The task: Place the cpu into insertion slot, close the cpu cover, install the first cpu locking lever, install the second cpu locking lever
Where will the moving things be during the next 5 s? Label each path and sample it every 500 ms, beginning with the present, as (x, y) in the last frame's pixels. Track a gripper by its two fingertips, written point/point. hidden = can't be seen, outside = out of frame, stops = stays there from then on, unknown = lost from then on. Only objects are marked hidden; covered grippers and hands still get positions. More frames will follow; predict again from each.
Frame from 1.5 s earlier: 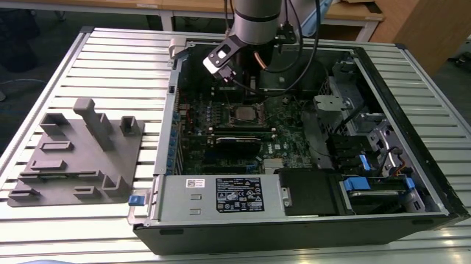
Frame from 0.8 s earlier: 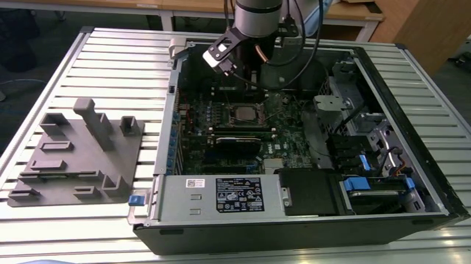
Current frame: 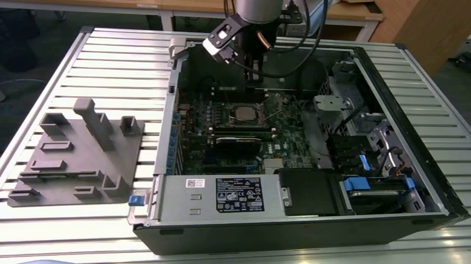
gripper: (250, 92)/(250, 92) (250, 91)/(250, 91) (251, 89)/(251, 89) (251, 89)/(251, 89) (251, 89)/(251, 89) (252, 89)/(252, 89) (254, 89)/(254, 89) (257, 90)/(257, 89) stops

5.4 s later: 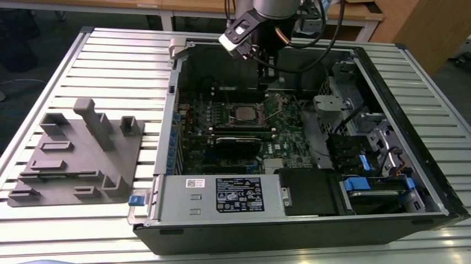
gripper: (263, 90)/(263, 90) (265, 90)/(265, 90) (266, 90)/(266, 90) (267, 90)/(267, 90) (267, 90)/(267, 90) (268, 90)/(268, 90) (272, 90)/(272, 90) (276, 91)/(276, 91) (281, 91)/(281, 91) (286, 91)/(286, 91) (290, 91)/(290, 91)

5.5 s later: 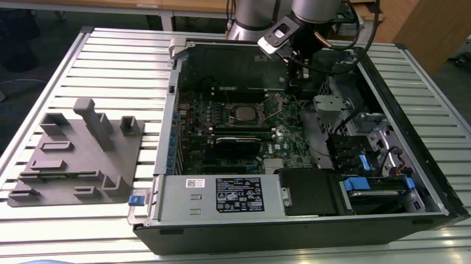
gripper: (291, 91)/(291, 91) (291, 93)/(291, 93) (291, 95)/(291, 95) (292, 97)/(292, 97) (292, 100)/(292, 100) (291, 102)/(291, 102) (290, 105)/(290, 104) (288, 105)/(287, 105) stops

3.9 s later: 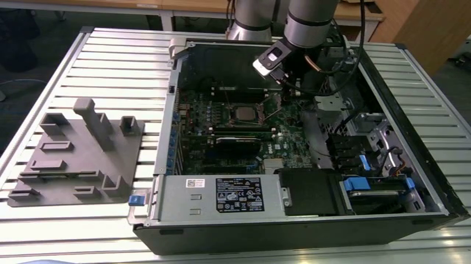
metal cpu locking lever: (273, 114) (273, 114) (272, 114) (272, 114) (269, 113) (265, 111) (262, 110) (260, 110) stops
gripper: (285, 105)/(285, 105) (285, 105)/(285, 105) (284, 105)/(284, 105) (284, 105)/(284, 105) (279, 105)/(279, 105) (272, 105)/(272, 104) (267, 104)/(267, 104) stops

